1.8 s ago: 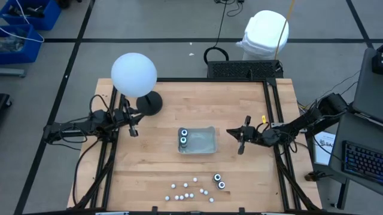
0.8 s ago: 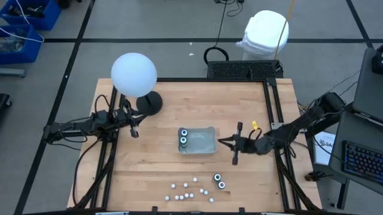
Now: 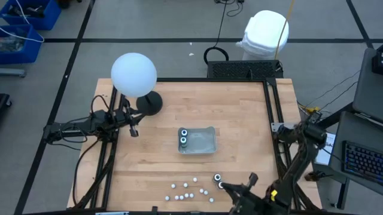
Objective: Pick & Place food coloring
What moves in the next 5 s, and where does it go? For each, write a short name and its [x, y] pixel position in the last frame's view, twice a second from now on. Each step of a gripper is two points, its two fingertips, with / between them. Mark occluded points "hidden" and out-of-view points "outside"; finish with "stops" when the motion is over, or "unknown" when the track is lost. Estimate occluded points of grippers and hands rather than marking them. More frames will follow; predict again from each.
robot's right gripper: [223, 184]/[223, 183] [218, 195]/[222, 187] [216, 195]/[221, 183] [217, 196]/[222, 184] [218, 198]/[222, 186] [218, 199]/[222, 186] [219, 196]/[223, 184] stops

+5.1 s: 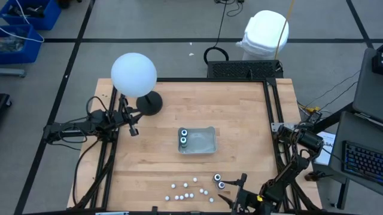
purple food coloring bottle: [220, 185] [220, 185] [220, 185] [220, 185] [220, 186] [222, 182] [224, 159] [212, 149] [200, 140] [192, 135] [191, 136]
robot's right gripper: [218, 194]/[222, 182] [219, 191]/[223, 180] [218, 189]/[221, 178] [216, 189]/[219, 178] [217, 188]/[219, 181] [218, 191]/[219, 186] [220, 148]/[222, 143] [194, 131]/[196, 126] [187, 132]/[190, 128] stops

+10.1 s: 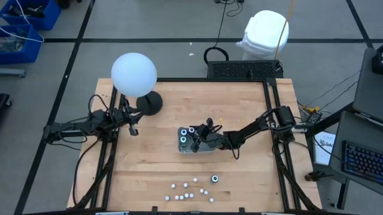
robot's left gripper: [146, 109]/[147, 111] [146, 109]/[147, 112] [147, 109]/[147, 112] [151, 132]/[151, 133] [156, 140]/[156, 140] [159, 149]/[159, 149] [164, 146]/[164, 147] [164, 146]/[163, 147] [164, 146]/[164, 147] [165, 144]/[165, 145] [161, 149]/[160, 152]
robot's right gripper: [187, 130]/[190, 126] [186, 131]/[190, 125] [185, 129]/[189, 122] [206, 132]/[209, 128] [220, 141]/[221, 140] [221, 138]/[221, 138] [214, 140]/[214, 140] [212, 145]/[212, 145] [217, 147]/[217, 147] [221, 151]/[221, 151] [213, 175]/[212, 166]

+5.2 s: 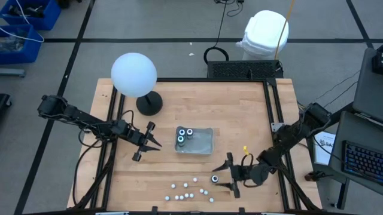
dark food coloring bottle: [214, 179] [214, 179] [214, 179] [214, 179] [214, 179] [213, 179] [207, 170] [198, 155] [191, 142] stops
robot's right gripper: [214, 184]/[212, 171] [212, 187]/[211, 174] [212, 185]/[211, 173] [212, 185]/[212, 172] [212, 183]/[213, 172] [211, 181]/[211, 176] [208, 180]/[208, 174] [195, 156]/[196, 151] [187, 142]/[189, 137] stops

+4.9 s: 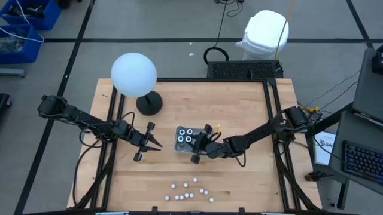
robot's left gripper: [163, 147]/[161, 151] [163, 147]/[161, 151] [163, 147]/[161, 151] [163, 147]/[161, 151] [163, 147]/[161, 151] [163, 147]/[161, 151] [164, 146]/[163, 149] [163, 152]/[162, 154] [160, 170]/[160, 170] [157, 174]/[157, 174] [158, 173]/[157, 175]
robot's right gripper: [186, 140]/[188, 135] [185, 139]/[187, 135] [186, 139]/[188, 135] [184, 140]/[187, 136] [183, 140]/[186, 135] [183, 141]/[186, 134] [198, 148]/[200, 140] [208, 160]/[208, 156] [215, 159]/[215, 159] [215, 161]/[215, 160] [209, 175]/[209, 175]

